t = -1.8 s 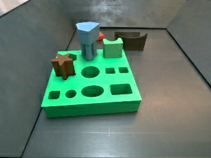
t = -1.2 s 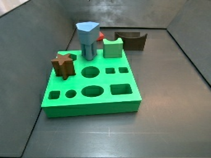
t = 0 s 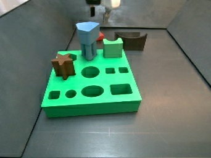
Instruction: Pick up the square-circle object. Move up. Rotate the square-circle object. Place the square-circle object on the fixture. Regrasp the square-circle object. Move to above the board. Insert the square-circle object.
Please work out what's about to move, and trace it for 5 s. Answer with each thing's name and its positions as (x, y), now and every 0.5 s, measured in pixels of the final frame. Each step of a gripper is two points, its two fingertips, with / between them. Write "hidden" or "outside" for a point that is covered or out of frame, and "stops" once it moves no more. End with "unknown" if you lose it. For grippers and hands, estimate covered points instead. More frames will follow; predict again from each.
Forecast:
red square-circle peg: (92, 37) (92, 37) (92, 37) (92, 37) (93, 37) (93, 38) (93, 35) (92, 29) (88, 20) (87, 19) (87, 18)
gripper: (106, 23)/(94, 17) (100, 32)/(92, 25) (100, 36)/(93, 29) (102, 43)/(95, 35) (100, 40)/(97, 37) (100, 41)/(97, 37) (101, 39)/(98, 36) (100, 30)/(97, 27) (97, 23)/(94, 21) (95, 22)/(95, 19) (94, 22)/(96, 20)

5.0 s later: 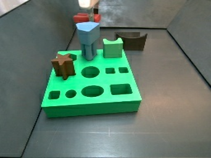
red square-circle peg: (87, 18) (89, 18) (91, 17) (93, 17) (94, 16) (94, 20) (94, 29) (94, 32) (95, 36) stops
gripper: (94, 22)/(96, 20) (93, 22)/(97, 20) (91, 22)/(98, 20) (91, 21)/(99, 20) (91, 21)/(99, 21) (91, 26)/(99, 26) (91, 34)/(99, 34) (88, 40)/(103, 39) (87, 33)/(104, 33) (86, 23)/(105, 22) (85, 22)/(104, 20)

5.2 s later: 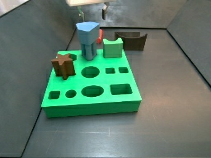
gripper: (86, 23)/(103, 20) (87, 24)/(101, 19) (90, 25)/(99, 18) (93, 25)/(96, 18) (97, 25)/(93, 18) (100, 24)/(90, 19) (102, 23)/(87, 19) (104, 22)/(86, 20) (104, 21)/(85, 21) (103, 30)/(85, 29) (103, 37)/(86, 36)

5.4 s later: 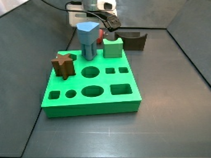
red square-circle peg: (95, 36) (94, 31) (93, 21) (93, 11) (92, 2) (98, 0) (110, 0) (120, 1) (128, 1) (133, 2) (132, 5)
gripper: (104, 41)/(87, 40) (99, 37)/(91, 36) (99, 27)/(91, 27) (100, 17)/(91, 17) (99, 4)/(90, 4) (105, 1)/(95, 1) (118, 3)/(107, 3) (128, 3)/(117, 4) (135, 4)/(124, 5) (140, 4)/(130, 5) (140, 4)/(129, 5)

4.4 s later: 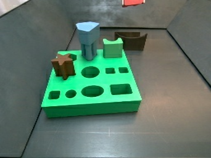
red square-circle peg: (133, 2) (132, 4) (131, 9) (131, 20) (131, 32) (131, 37) stops
gripper: (139, 4)/(129, 5) (140, 4)/(129, 5) (138, 9)/(128, 10) (137, 27)/(127, 27) (137, 36)/(128, 36) (142, 36)/(123, 35) (146, 23)/(125, 22) (150, 8)/(126, 7) (152, 2)/outside (151, 2)/outside (150, 1)/outside

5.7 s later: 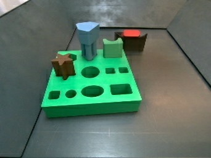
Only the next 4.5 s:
red square-circle peg: (131, 38) (131, 38) (131, 38) (131, 38) (131, 38) (131, 32) (131, 19) (131, 7) (131, 0) hidden
gripper: outside outside (146, 1)/(123, 0) (141, 19)/(120, 19) (139, 32)/(120, 32) (134, 36)/(125, 36) (135, 23)/(126, 23) (137, 7)/(127, 7) outside outside

